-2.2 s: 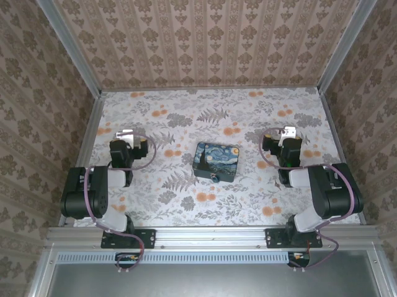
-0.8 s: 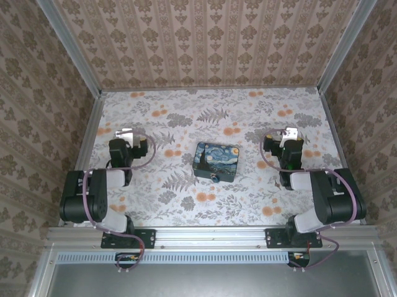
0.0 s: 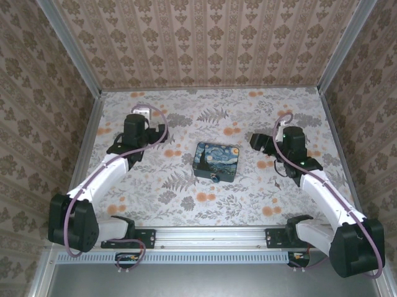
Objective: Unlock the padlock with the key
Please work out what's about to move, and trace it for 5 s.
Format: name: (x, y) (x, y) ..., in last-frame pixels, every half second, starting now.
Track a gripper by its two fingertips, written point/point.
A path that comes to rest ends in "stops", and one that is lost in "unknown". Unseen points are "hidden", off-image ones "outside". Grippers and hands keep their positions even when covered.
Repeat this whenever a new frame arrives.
Starry Night tin box: (216, 161) (216, 161) (213, 160) (207, 157) (203, 153) stops
small blue padlock: (215, 179) (215, 179) (213, 178) (207, 174) (203, 170) stops
robot's left gripper: (140, 127)/(162, 127) (167, 149)/(186, 149) (179, 156)/(196, 155) (185, 160)/(201, 157) (184, 153)/(198, 148) (177, 149)/(190, 142) (174, 144)/(188, 137) (188, 153)/(203, 148) (189, 151)/(204, 146) stops
robot's right gripper: (253, 137)/(270, 141) (234, 160)/(246, 165) (232, 164)/(241, 168) (223, 157)/(228, 160) (218, 151)/(224, 154) (228, 146)/(238, 154) (260, 154)/(271, 164) (268, 167)/(279, 177) (267, 172)/(278, 182) (251, 177)/(262, 185) (233, 174)/(245, 181)

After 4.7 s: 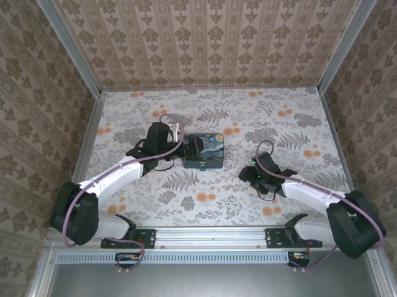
robot's left gripper: (189, 149)/(204, 145) (188, 149)/(203, 145) (190, 148)/(205, 145) (192, 149)/(206, 145) (192, 151)/(206, 147) (193, 151)/(206, 148) (192, 153)/(206, 149) (192, 153)/(206, 148) (193, 152)/(206, 145) (203, 152)/(211, 142) (210, 150)/(212, 137)
robot's right gripper: (242, 176)/(254, 184) (240, 175)/(253, 181) (256, 184)/(266, 192) (258, 187)/(265, 195) (259, 188)/(266, 196) (260, 190)/(265, 196) (262, 193)/(263, 194) (247, 177)/(247, 178) (231, 163)/(232, 164) (226, 157)/(227, 157) (219, 144)/(219, 145)

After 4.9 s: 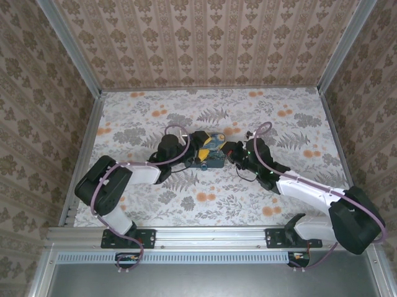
small metal key: (218, 149) (213, 148) (207, 146) (206, 146) (207, 146) (208, 147) (208, 147) (207, 147) (205, 144) (203, 142) (205, 145)
robot's left gripper: (209, 150)/(211, 137) (210, 149)/(210, 136) (210, 145)/(209, 134) (208, 145)/(208, 137) (208, 144)/(208, 139) (208, 143)/(207, 139) (207, 143)/(207, 140) (207, 142)/(207, 142) (202, 139)/(202, 139) (203, 137)/(203, 137) (205, 139)/(205, 139)
robot's right gripper: (221, 146)/(221, 147) (210, 141)/(210, 141) (207, 141)/(208, 142) (209, 143)/(209, 143) (210, 143)/(210, 143) (210, 144)/(210, 144) (212, 145)/(212, 145) (212, 145)/(212, 145) (226, 145)/(230, 152) (217, 143)/(221, 147) (205, 141)/(208, 143)

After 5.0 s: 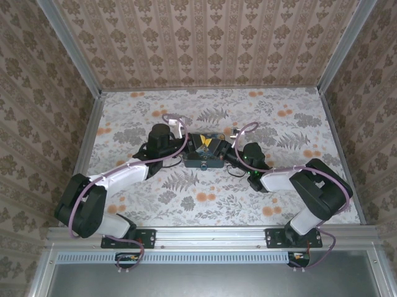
small metal key: (205, 145) (205, 142) (206, 140) (205, 140) (199, 141) (197, 142) (201, 147) (202, 148) (202, 149) (201, 151) (199, 152)
robot's left gripper: (205, 139)/(205, 139) (204, 136)/(204, 136) (206, 134)/(206, 134) (205, 137)/(207, 136) (190, 139)/(197, 132) (192, 147)/(198, 138) (198, 149)/(202, 142) (199, 148)/(202, 143) (200, 147)/(202, 144) stops
robot's right gripper: (205, 141)/(208, 143) (203, 141)/(205, 143) (203, 141)/(204, 142) (206, 143)/(206, 143) (212, 146)/(212, 146) (211, 152)/(211, 152) (201, 151)/(201, 151) (202, 152)/(202, 151) (202, 152)/(203, 152) (201, 151)/(202, 151) (200, 153)/(208, 149)

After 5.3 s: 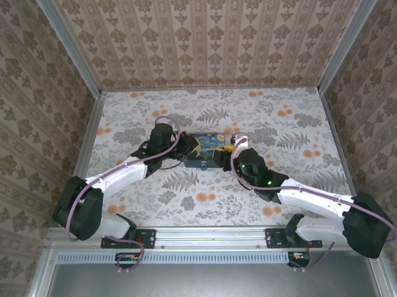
small metal key: (198, 152) (196, 142) (195, 142) (196, 143) (196, 143) (195, 144) (194, 146) (193, 148) stops
robot's left gripper: (199, 143)/(199, 143) (195, 134)/(195, 134) (194, 134)/(194, 134) (194, 132)/(194, 132) (195, 133)/(195, 133) (194, 135)/(194, 135) (193, 136)/(195, 134) (186, 145)/(192, 138) (188, 151)/(191, 144) (190, 148)/(192, 143) (190, 146)/(191, 143)
robot's right gripper: (215, 149)/(225, 147) (210, 143)/(215, 147) (202, 141)/(203, 148) (199, 140)/(199, 149) (196, 138)/(195, 146) (196, 139)/(196, 142) (198, 140)/(198, 142) (201, 144)/(202, 146) (197, 145)/(197, 146) (194, 145)/(194, 146) (194, 146)/(194, 146)

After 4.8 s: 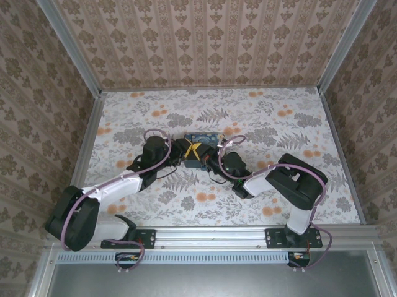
robot's left gripper: (190, 146)/(191, 143) (190, 146)/(190, 144) (189, 146)/(191, 143) (189, 146)/(189, 145) (188, 145)/(188, 145) (188, 145)/(188, 145) (187, 142)/(187, 142) (189, 138)/(189, 138) (192, 133)/(192, 133) stops
robot's right gripper: (194, 146)/(194, 146) (194, 146)/(194, 146) (193, 147)/(193, 147) (193, 146)/(193, 147) (192, 147)/(193, 147) (193, 146)/(193, 149) (208, 154)/(210, 162) (210, 144)/(212, 149) (201, 138)/(203, 141) (198, 135)/(199, 138) (195, 139)/(196, 141)

